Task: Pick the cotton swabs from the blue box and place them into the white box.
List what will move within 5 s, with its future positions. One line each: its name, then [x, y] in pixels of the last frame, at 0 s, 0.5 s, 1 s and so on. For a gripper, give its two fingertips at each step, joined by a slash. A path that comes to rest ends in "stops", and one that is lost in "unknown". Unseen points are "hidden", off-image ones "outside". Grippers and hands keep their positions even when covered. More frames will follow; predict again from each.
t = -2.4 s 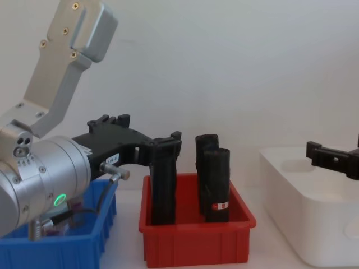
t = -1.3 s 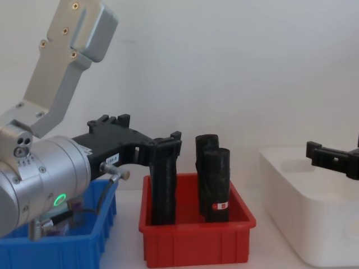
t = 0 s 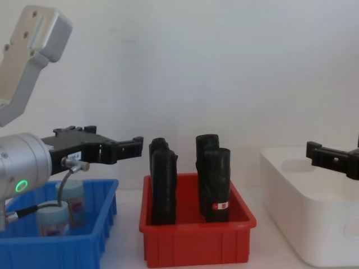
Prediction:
clear swab jar with light blue lid: [54, 227] [54, 227] [54, 227] [54, 227] [54, 227] [57, 227] [61, 217] [70, 196] [100, 156] [137, 135] [169, 129]
left gripper: [139, 145]/[91, 132] [112, 161]/[67, 152] [96, 179]/[53, 171] [84, 196]/[41, 189] [75, 210]/[34, 202] [72, 211]/[45, 206] [74, 200]/[52, 196] [84, 178]/[61, 174] [113, 137]/[94, 133] [149, 111]/[133, 110] [181, 99]/[167, 101]

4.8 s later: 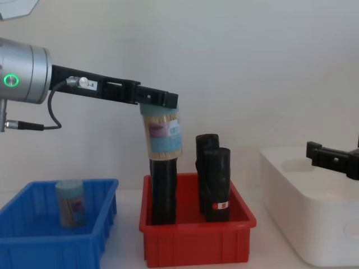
clear swab jar with light blue lid: [162, 130] [176, 127] [181, 126] [183, 126] [183, 126] [183, 126] [183, 126] [177, 124] [179, 122] [214, 113] [281, 109]
left gripper: [173, 101]/[159, 103] [187, 97]/[174, 99] [193, 95]/[179, 98] [195, 95]/[181, 98] [195, 95]/[182, 98] [195, 95]/[182, 98] [195, 95]/[182, 98] [197, 95]/[172, 95] [200, 95]/[165, 93] stops
right gripper: [311, 150]/[358, 141] [301, 150]/[350, 138] [268, 151]/[315, 134] [227, 154]/[269, 132] [200, 153]/[240, 129] [179, 147]/[217, 126] [162, 148]/[196, 127] [157, 147]/[177, 133] [158, 146]/[177, 135] [196, 138]/[215, 128] [260, 130]/[282, 123]

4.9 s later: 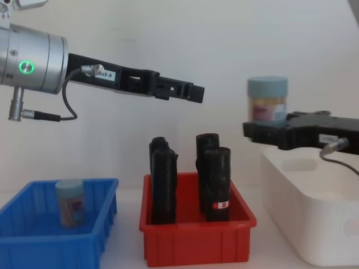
clear swab jar with light blue lid: [268, 108] [334, 114] [358, 143] [358, 174] [358, 205] [358, 229] stops
left gripper: [200, 95]/[165, 93] [200, 95]/[165, 93] [200, 95]/[165, 93] [200, 95]/[165, 93] [200, 95]/[165, 93] [200, 95]/[165, 93] [200, 97]/[164, 94] [198, 107]/[161, 102] [194, 123]/[153, 111] [188, 136]/[144, 118] [182, 139]/[134, 120]
right gripper: [247, 130]/[269, 122] [312, 132]/[334, 126] [349, 158]/[358, 152] [351, 153]/[358, 147] [353, 148]/[358, 142] [355, 142]/[358, 136] [356, 133]/[358, 126] [348, 136]/[358, 129] [328, 144]/[358, 136] [314, 150]/[358, 140] [311, 150]/[358, 141]

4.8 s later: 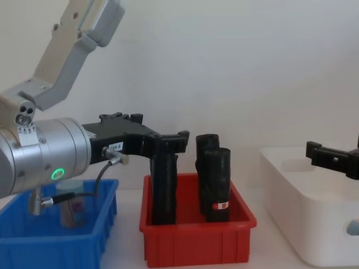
black bag roll with red label: [217, 185] [217, 185] [217, 185] [217, 185] [217, 185] [217, 185] [214, 185] [209, 177] [213, 143] [238, 118] [284, 149]
left gripper: [185, 139]/[138, 120] [178, 140]/[127, 120] stops
right gripper: [311, 150]/[358, 141] [311, 150]/[358, 141] [311, 150]/[358, 141] [281, 154]/[325, 142] [252, 158]/[291, 143] [221, 167]/[256, 150] [203, 174]/[229, 158] [197, 165]/[212, 156] [202, 129]/[216, 121] [225, 96]/[242, 90] [262, 102]/[287, 94]

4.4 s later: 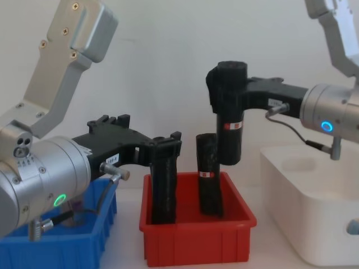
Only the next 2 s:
black bag roll with red label: [229, 112] [275, 143] [321, 173] [352, 198] [325, 204]
right gripper: [218, 95]/[233, 89] [255, 101]/[278, 93] [291, 107]/[323, 98] [321, 113]/[358, 102] [325, 116]/[358, 107]

